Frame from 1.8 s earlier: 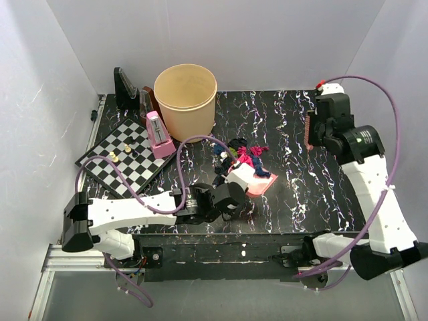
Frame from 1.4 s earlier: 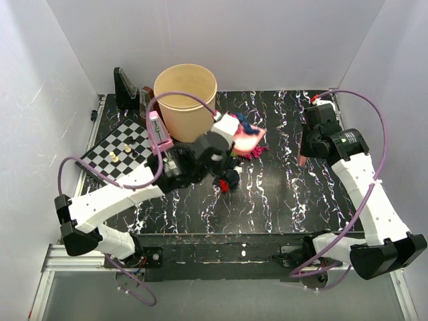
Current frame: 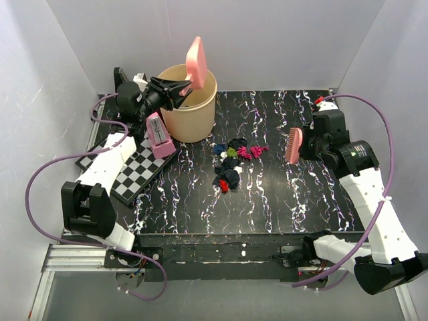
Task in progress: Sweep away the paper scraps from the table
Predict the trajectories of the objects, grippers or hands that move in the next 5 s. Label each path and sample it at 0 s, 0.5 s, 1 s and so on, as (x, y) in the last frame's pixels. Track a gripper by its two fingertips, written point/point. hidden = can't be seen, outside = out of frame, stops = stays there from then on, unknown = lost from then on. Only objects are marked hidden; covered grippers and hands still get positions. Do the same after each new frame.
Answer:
pink dustpan: (195, 66) (194, 69) (160, 87) (172, 126) (202, 151) (210, 163) (220, 192) (228, 199) (236, 192) (237, 189) (238, 185)
pink hand brush: (296, 146) (266, 152) (244, 167) (227, 187) (240, 172) (263, 144) hidden (263, 144) (245, 165) (244, 172) (269, 154)
magenta paper scrap: (243, 152) (243, 152) hidden hidden (240, 150) (243, 152) (243, 152) (243, 152) (229, 167) (235, 187) (235, 184)
magenta paper scrap: (258, 151) hidden (258, 151) hidden hidden (258, 151) (258, 151) (257, 152) (235, 171) hidden (235, 169)
red paper scrap: (223, 186) (223, 186) (223, 186) hidden hidden (237, 177) (237, 177) (237, 177) (236, 184) hidden (235, 198)
large black paper scrap: (229, 178) (229, 178) (229, 178) (230, 178) (245, 174) (249, 174) (249, 174) (249, 174) (248, 182) (240, 196) (240, 193)
green paper scrap: (231, 152) (231, 152) (231, 152) (231, 152) (231, 152) (231, 152) (231, 152) (231, 152) (221, 159) stops
black paper scrap: (237, 143) (237, 143) (237, 143) (237, 143) (237, 143) (237, 143) (237, 143) (237, 143) (230, 149) stops
small black paper scrap: (227, 164) (227, 164) (227, 164) (227, 164) (227, 164) hidden (215, 167) (213, 167) (210, 169) stops
white paper scrap: (223, 155) (223, 155) (223, 155) (223, 155) (222, 154) hidden (222, 155) (222, 155) (211, 158) stops
white paper scrap: (238, 170) (238, 170) hidden hidden hidden (249, 163) (249, 163) (249, 163) (243, 175) hidden (241, 188)
robot's left gripper: (191, 88)/(190, 82) (186, 95)/(187, 90) (151, 116)/(156, 113) (161, 151)/(165, 150) (184, 170)/(190, 171) (193, 179)/(200, 181) (201, 201)/(206, 205) (205, 209)/(210, 213) (211, 203)/(216, 207) (215, 202)/(219, 206) (214, 200)/(219, 204)
robot's right gripper: (302, 149)/(302, 149) (277, 154)/(278, 154) (255, 166)/(256, 166) (234, 182)/(235, 182) (247, 167)/(248, 167) (272, 143)/(273, 143) (280, 135)/(280, 134) (266, 140)/(266, 139) (247, 166)/(248, 165) (250, 166)/(251, 166) (274, 153)/(275, 153)

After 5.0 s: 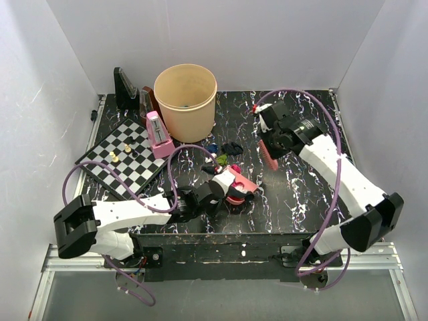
pink dustpan: (238, 185) (241, 172) (216, 119) (205, 87) (195, 82) (193, 74) (195, 70) (175, 67) (162, 100) (158, 123) (161, 134)
pink hand brush: (269, 154) (283, 156) (286, 160) (285, 160) (283, 162) (282, 162) (267, 166) (217, 154) (214, 151) (224, 152) (221, 152)
magenta paper scrap: (235, 185) (237, 171) (212, 114) hidden hidden hidden hidden hidden hidden hidden hidden
magenta paper scrap: (235, 169) hidden (236, 175) (236, 175) (236, 175) (236, 175) (236, 175) (236, 175) (236, 175) (237, 176) (241, 183)
red paper scrap: (235, 199) (238, 186) (215, 128) hidden hidden hidden hidden hidden hidden hidden hidden
large black paper scrap: (240, 193) (242, 180) (217, 123) (199, 83) hidden hidden hidden hidden hidden hidden hidden
green paper scrap: (222, 160) hidden (221, 160) (221, 160) (221, 160) (221, 160) (221, 160) (221, 160) (221, 160) (230, 167) (239, 171)
small blue paper scrap: (212, 148) (211, 148) (211, 148) (211, 148) (211, 148) (211, 148) (211, 148) hidden hidden hidden (245, 157)
black paper scrap: (232, 148) (232, 148) (232, 148) (232, 148) (232, 148) (232, 148) (232, 148) (232, 148) (232, 148) (242, 152) (259, 152)
white paper scrap: (211, 158) (211, 158) (211, 158) (211, 158) (211, 158) (211, 158) (211, 158) hidden hidden hidden (246, 165)
white paper scrap: (241, 189) (243, 175) (218, 117) (191, 80) hidden hidden hidden hidden hidden hidden hidden
robot's left gripper: (214, 201)/(219, 204) (215, 190)/(220, 194) (195, 142)/(202, 143) (191, 106)/(196, 104) (190, 106)/(191, 102) (189, 99)/(188, 94) (191, 96)/(189, 91) (168, 100)/(171, 99) (148, 139)/(153, 138) (152, 153)/(157, 151) (153, 160)/(159, 159)
robot's right gripper: (274, 154)/(275, 153) (288, 157)/(289, 157) (292, 165)/(292, 165) (290, 165)/(291, 165) (289, 167)/(289, 167) (287, 167)/(288, 167) (276, 169)/(276, 169) (229, 153)/(230, 154) (212, 140)/(213, 140) (241, 149)/(241, 150) (230, 149)/(231, 149)

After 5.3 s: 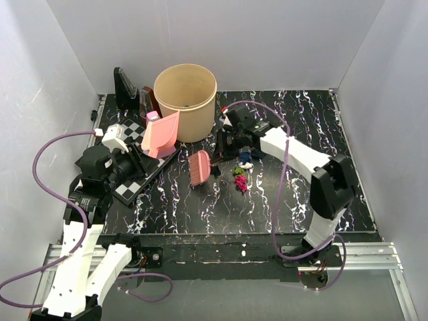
pink dustpan: (160, 135) (175, 146) (193, 161) (216, 193) (229, 198) (236, 191) (238, 186) (234, 180) (228, 147) (217, 108) (206, 87)
pink hand brush: (203, 167) (226, 162) (249, 139) hidden (260, 147) (252, 160) (249, 167) (271, 147) (283, 146) (279, 154) (274, 157)
magenta paper scrap: (241, 183) (244, 183) (245, 183) (245, 183) (246, 182) (245, 187) (242, 192) (239, 187) (233, 153) (220, 109) (205, 83)
green paper scrap: (239, 171) (250, 170) (258, 169) (258, 169) (258, 169) (249, 183) (242, 190) (243, 179) (234, 143) (219, 100) (202, 75)
small blue paper scrap: (245, 157) hidden (245, 158) (245, 158) (244, 158) hidden hidden hidden hidden hidden (190, 90)
black paper scrap: (259, 152) (259, 152) (259, 151) (259, 150) (259, 155) hidden hidden (240, 172) (232, 135) (214, 96) (196, 79)
small black paper scrap: (213, 171) (234, 171) (249, 171) (249, 171) (248, 171) hidden hidden hidden (217, 132) (209, 114) (199, 92)
white paper scrap: (246, 165) (250, 162) (253, 160) (253, 160) (252, 161) hidden hidden hidden (215, 124) hidden hidden
robot's left gripper: (153, 161)/(158, 160) (155, 165)/(160, 163) (180, 179)/(186, 180) (197, 205)/(202, 209) (206, 210)/(211, 214) (213, 201)/(218, 205) (213, 200)/(218, 204) (215, 195)/(220, 198) (208, 172)/(214, 175) (195, 122)/(202, 123) (193, 111)/(197, 109)
robot's right gripper: (213, 161)/(213, 161) (238, 163)/(238, 163) (251, 136)/(252, 136) (275, 131)/(276, 131) (264, 143)/(264, 142) (246, 167)/(246, 167) (254, 161)/(255, 161) (271, 148)/(272, 148) (293, 144)/(294, 144) (281, 160)/(282, 160) (281, 160)/(282, 160)

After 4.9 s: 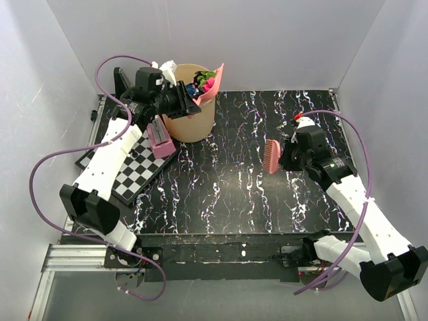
pink dustpan: (208, 88) (200, 85) (190, 77) (189, 69) (190, 73) (217, 121) (212, 160) (208, 168) (210, 164) (214, 166) (214, 166)
pink hand brush: (274, 156) (273, 157) (272, 158) (271, 158) (270, 157) (272, 157) (274, 162) (269, 159) (273, 145) (267, 159) (267, 159)
magenta paper scrap: (209, 84) (197, 81) (181, 88) hidden (182, 102) hidden (182, 102) stops
green paper scrap: (205, 76) (194, 72) hidden hidden hidden hidden (189, 104) stops
black paper scrap: (198, 78) (189, 81) hidden hidden hidden hidden hidden hidden hidden hidden hidden
robot's left gripper: (194, 111)/(200, 110) (191, 109)/(195, 105) (191, 102)/(190, 97) (191, 94)/(188, 89) (182, 92)/(184, 88) (205, 147)/(211, 147) (199, 178)/(204, 180) (196, 186)/(202, 188) (199, 183)/(204, 185) (194, 173)/(216, 181) (170, 163)/(197, 165)
robot's right gripper: (281, 160)/(282, 160) (280, 161)/(281, 161) (279, 162)/(280, 162) (278, 162)/(279, 162) (279, 161)/(280, 161) (282, 164)/(282, 164) (283, 170)/(284, 170) (275, 165)/(276, 165) (283, 150)/(283, 150) (284, 146)/(296, 157) (294, 150)/(310, 158)

